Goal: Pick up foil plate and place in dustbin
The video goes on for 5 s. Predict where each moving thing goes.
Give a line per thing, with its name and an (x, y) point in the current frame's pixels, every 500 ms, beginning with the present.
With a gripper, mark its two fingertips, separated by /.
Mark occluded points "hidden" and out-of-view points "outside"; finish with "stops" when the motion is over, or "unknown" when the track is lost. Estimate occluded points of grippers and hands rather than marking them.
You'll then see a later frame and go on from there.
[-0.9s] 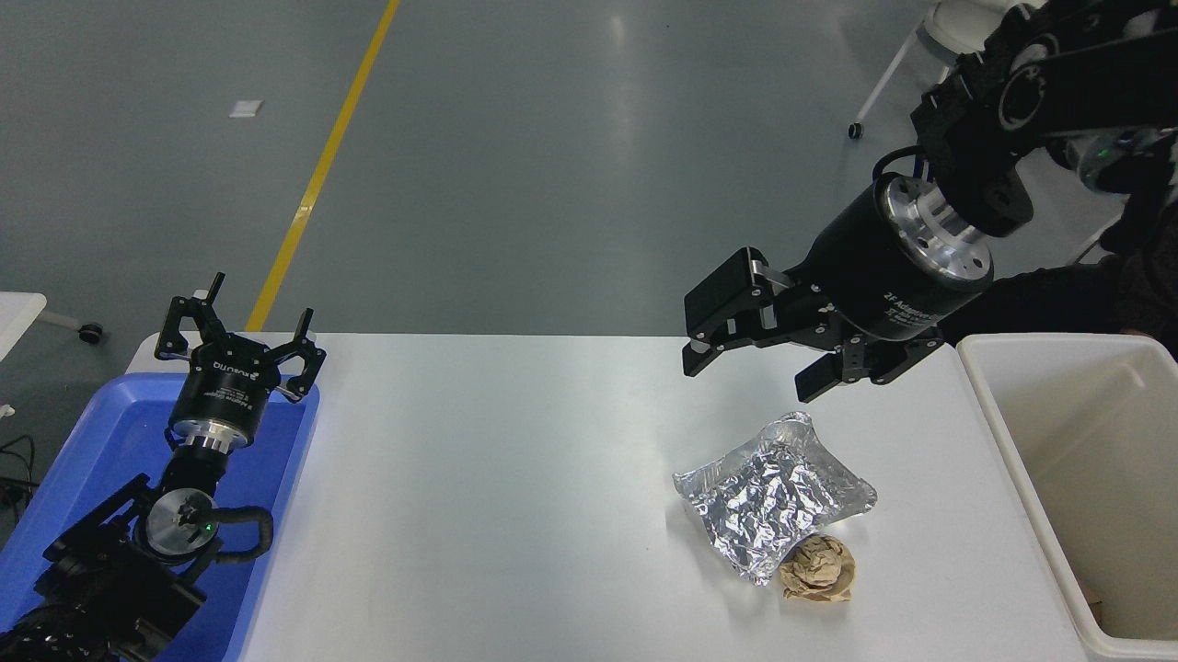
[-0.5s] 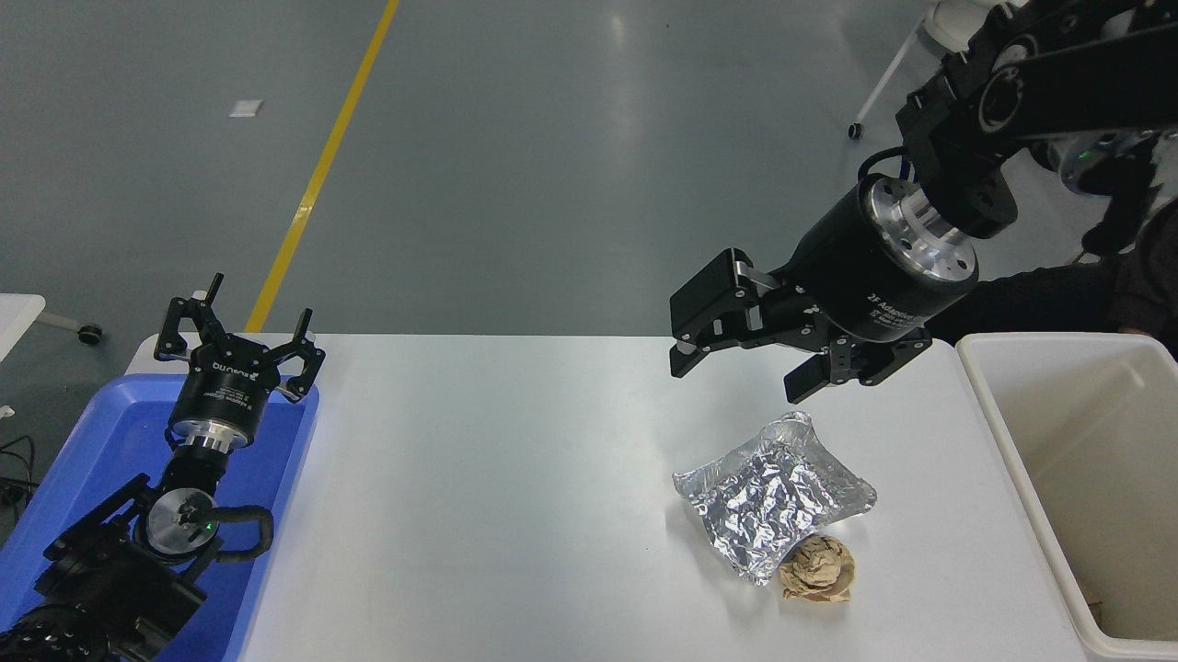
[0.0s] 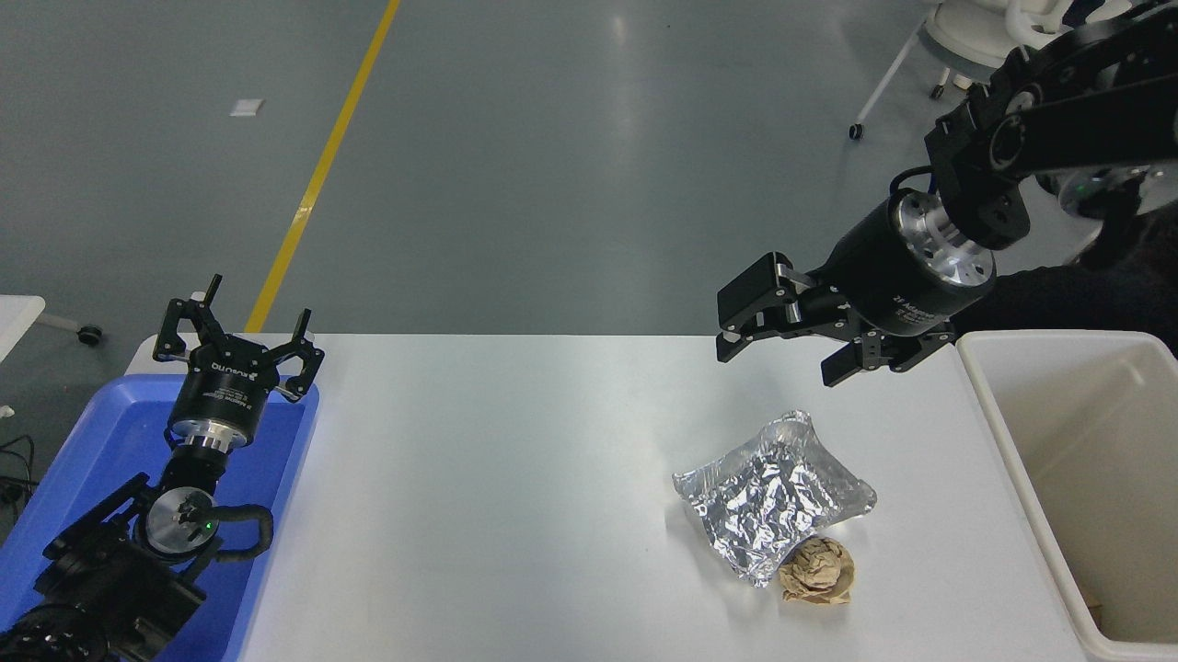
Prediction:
crumpled silver foil plate: (773, 496) (773, 496) (773, 496) (773, 496) (774, 495) (776, 484) (782, 447) (818, 394) (828, 352) (895, 324) (1058, 282)
robot's right gripper: (735, 358)/(831, 379) (849, 377)/(929, 379) (845, 416)/(912, 406) (832, 440)/(895, 431) (812, 453)/(867, 448) (839, 455)/(852, 454) (841, 450)/(841, 450) (891, 388)/(891, 388) (920, 322)/(920, 322) (957, 306)/(957, 306) outside

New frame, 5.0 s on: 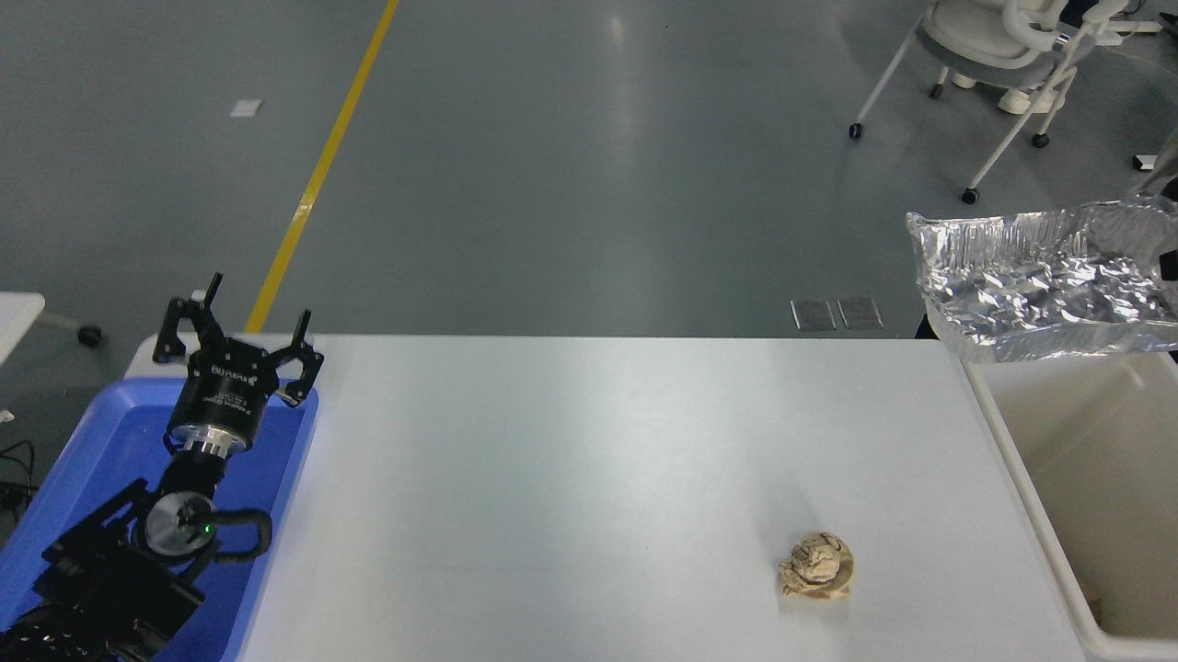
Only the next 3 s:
crumpled silver foil plate: (1057, 281) (1127, 317) (1152, 359) (1136, 414) (1068, 526) hidden hidden
robot's right gripper: outside outside outside outside outside (1110, 375)/outside (896, 324)/(982, 349)

